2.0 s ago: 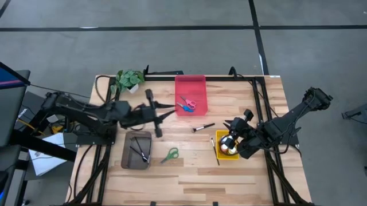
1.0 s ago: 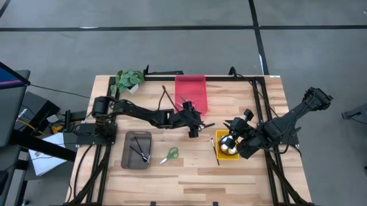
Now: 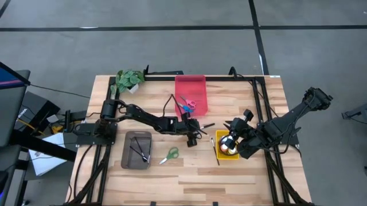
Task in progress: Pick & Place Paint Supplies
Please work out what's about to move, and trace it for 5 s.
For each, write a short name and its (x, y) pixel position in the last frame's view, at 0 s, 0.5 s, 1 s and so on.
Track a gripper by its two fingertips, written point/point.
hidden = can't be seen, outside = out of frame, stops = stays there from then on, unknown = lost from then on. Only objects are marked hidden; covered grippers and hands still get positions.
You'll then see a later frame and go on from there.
thick black and silver brush: (203, 127) (203, 127) (203, 127) (203, 127) (203, 127) (200, 126) (187, 128) (174, 130) (162, 136) (150, 143) (143, 149)
robot's left gripper: (198, 126)/(199, 133) (194, 126)/(196, 133) (194, 127)/(196, 132) (195, 130)/(196, 132) (195, 131)/(195, 131) (196, 130)/(196, 130) (190, 128)/(190, 128) (167, 132)/(167, 132) (152, 144)/(152, 144) (140, 150)/(140, 150) (133, 151)/(133, 151)

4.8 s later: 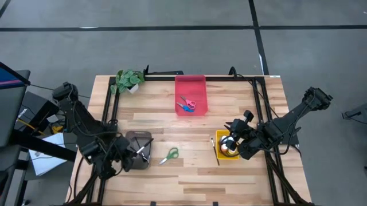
thick black and silver brush: (143, 148) (143, 151) (144, 154) (147, 160) (152, 156) (151, 158) (154, 150) (157, 139) (153, 143) (141, 150) (136, 145)
robot's left gripper: (136, 155)/(136, 155) (133, 150)/(133, 150) (135, 153)/(135, 154) (138, 157)/(138, 157) (147, 151)/(147, 151) (142, 155)/(142, 155) (145, 149)/(145, 149) (148, 146)/(148, 146) (148, 144)/(148, 144) (132, 154)/(132, 154) (129, 147)/(129, 147)

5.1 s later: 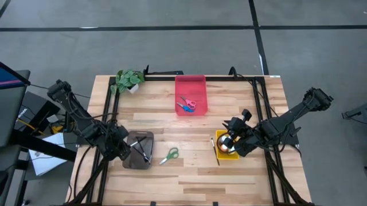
thick black and silver brush: (135, 144) (141, 150) (141, 149) stops
robot's left gripper: (129, 147)/(130, 148) (129, 147)/(131, 150) (136, 157)/(137, 161) (145, 165)/(142, 170) (146, 163)/(143, 168) (158, 137)/(157, 145) (174, 127)/(174, 136) (184, 135)/(183, 144) (181, 149)/(178, 157) (177, 152)/(176, 159) (170, 141)/(173, 148)

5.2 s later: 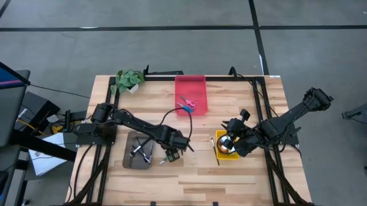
green scissors: (170, 155) (170, 155) (170, 156) (169, 156) (169, 157) (171, 157) (179, 154) (187, 151) (191, 152) (196, 152) (197, 129)
robot's left gripper: (169, 143)/(171, 149) (168, 144)/(171, 150) (167, 147)/(170, 153) (169, 149)/(170, 151) (172, 150)/(172, 150) (174, 149)/(174, 149) (183, 148)/(183, 148) (191, 146)/(191, 146) (193, 158)/(193, 158) (202, 152)/(202, 152) (205, 125)/(205, 125)

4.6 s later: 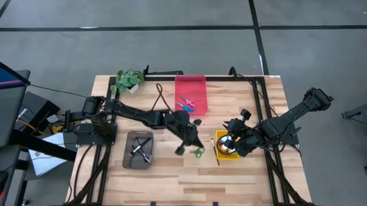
green scissors: (197, 152) (197, 124) (196, 104) (193, 98) (189, 92) (185, 93) (183, 95) stops
robot's left gripper: (203, 147)/(203, 147) (205, 119)/(205, 119) (200, 90)/(200, 90) (192, 79)/(192, 79) (189, 85)/(189, 85) (187, 86)/(187, 86) (185, 90)/(185, 90) (185, 91)/(186, 91) (185, 90)/(187, 92) (187, 90)/(189, 91) (194, 92)/(195, 94)

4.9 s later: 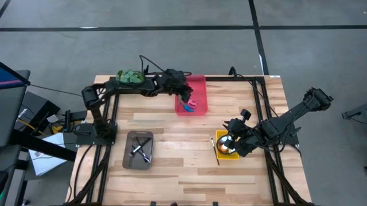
thin black paintbrush: (215, 152) (215, 152) (215, 152) (215, 152) (215, 152) (215, 152) (213, 152) (213, 153) (212, 154) (207, 155) (205, 156)
robot's left gripper: (191, 89)/(193, 91) (201, 120)/(201, 123) (208, 139)/(208, 143) (210, 139)/(209, 149) (212, 139)/(211, 149) (214, 139)/(213, 149) (213, 139)/(212, 149) (212, 140)/(211, 150) (209, 144)/(207, 153) (203, 145)/(202, 155) (202, 146)/(200, 156)

